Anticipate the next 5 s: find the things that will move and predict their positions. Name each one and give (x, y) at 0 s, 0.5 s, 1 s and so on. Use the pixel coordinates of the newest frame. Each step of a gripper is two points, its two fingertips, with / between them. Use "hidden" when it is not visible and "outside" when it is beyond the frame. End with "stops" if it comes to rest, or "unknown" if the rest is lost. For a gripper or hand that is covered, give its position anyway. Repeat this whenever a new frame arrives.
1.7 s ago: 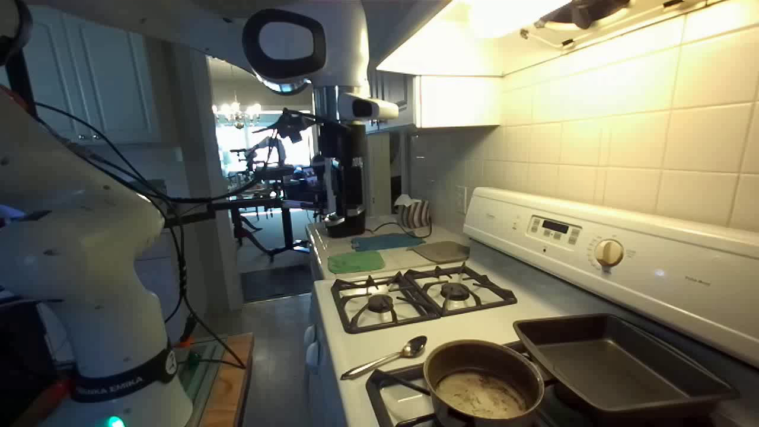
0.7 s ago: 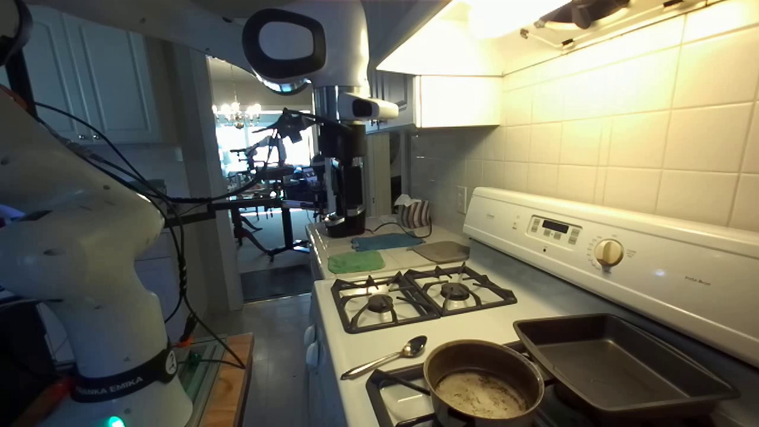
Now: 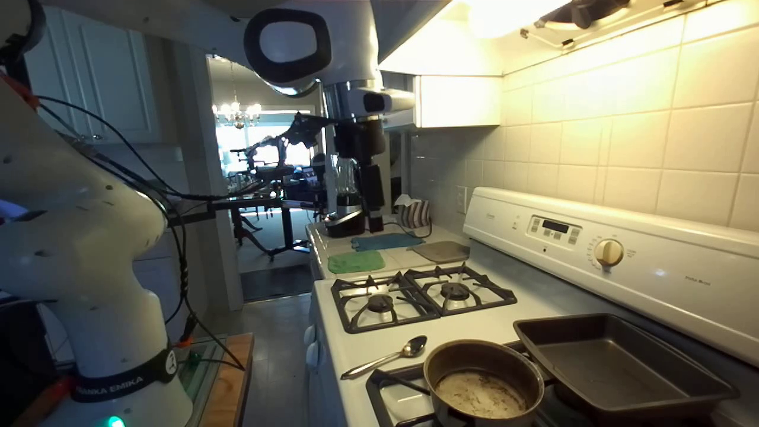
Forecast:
gripper: (377, 231)/(370, 217) (424, 251)/(414, 234) (454, 287)/(441, 265) (502, 338)/(482, 303) outside/(531, 363) (576, 426)/(539, 362) outside/(538, 372) outside/(561, 402) outside/(591, 418) outside outside

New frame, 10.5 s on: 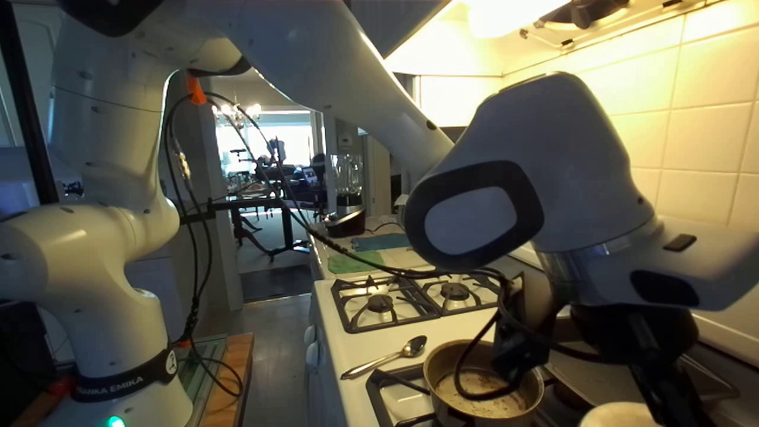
silver pot lid with black knob: (640, 423) (597, 388) (535, 363) (504, 356) (492, 360) (484, 363) (481, 367) (480, 367) (482, 366) stops
gripper: outside (611, 382)/(600, 367) (540, 341)/(531, 331) (505, 337)/(497, 329) (497, 344)/(488, 336) (495, 347)/(487, 338) (490, 352)/(481, 343) stops

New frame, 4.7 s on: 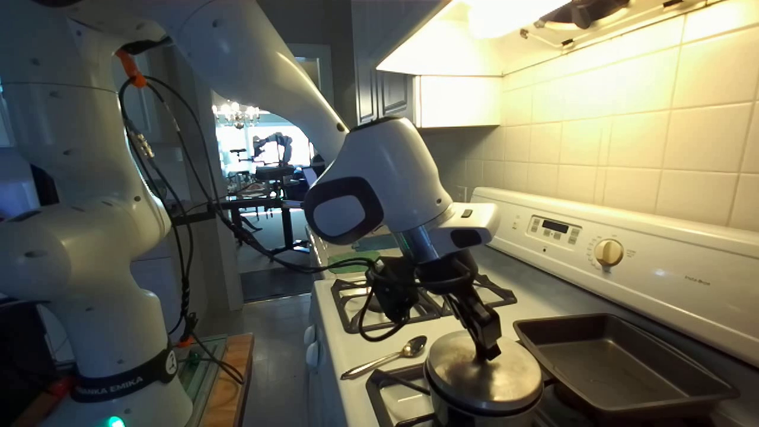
gripper: (493, 355)/(484, 346) (492, 358)/(483, 349) (491, 361)/(483, 352) (494, 364)/(480, 350) (500, 369)/(470, 337) (493, 381)/(450, 346) (494, 409)/(438, 371) outside/(418, 388) outside/(411, 411) outside/(423, 419) outside/(432, 415)

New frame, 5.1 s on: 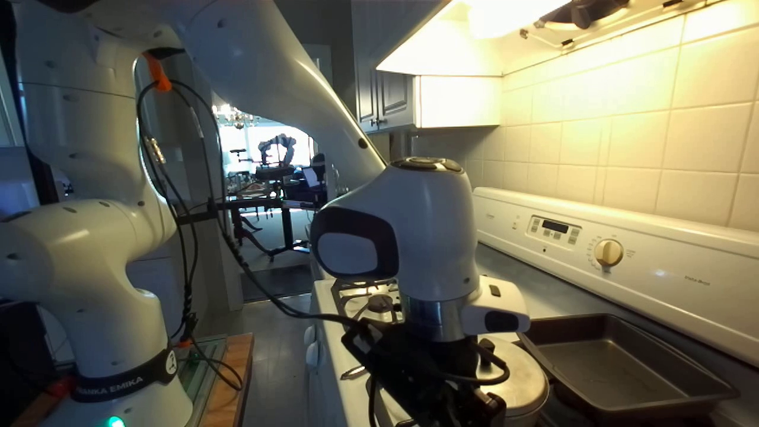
silver pot lid with black knob: (489, 375) (502, 375) (505, 375) (505, 365) (505, 362) (506, 369) stops
metal saucepan: (489, 391) (501, 393) (504, 393) (504, 386) (504, 384) (505, 389) stops
gripper: outside/(436, 420) outside outside outside/(457, 422) (471, 426)/(459, 415) outside outside outside/(449, 421) outside/(457, 404) outside/(452, 399) outside/(445, 386)

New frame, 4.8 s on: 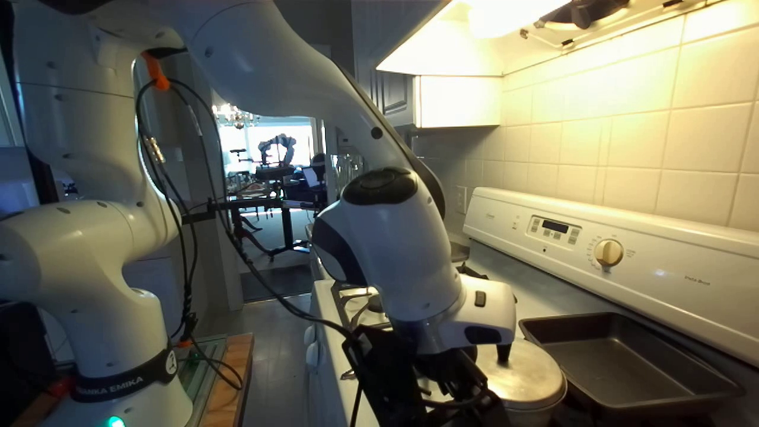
gripper: outside/(449, 394) outside/(440, 385) (463, 422)/(446, 401) (461, 420)/(447, 404) (451, 403)/(439, 389) (449, 396)/(438, 382) (448, 399)/(436, 386) (453, 411)/(440, 397) (465, 413)/(453, 401) outside/(427, 394) outside/(417, 393)

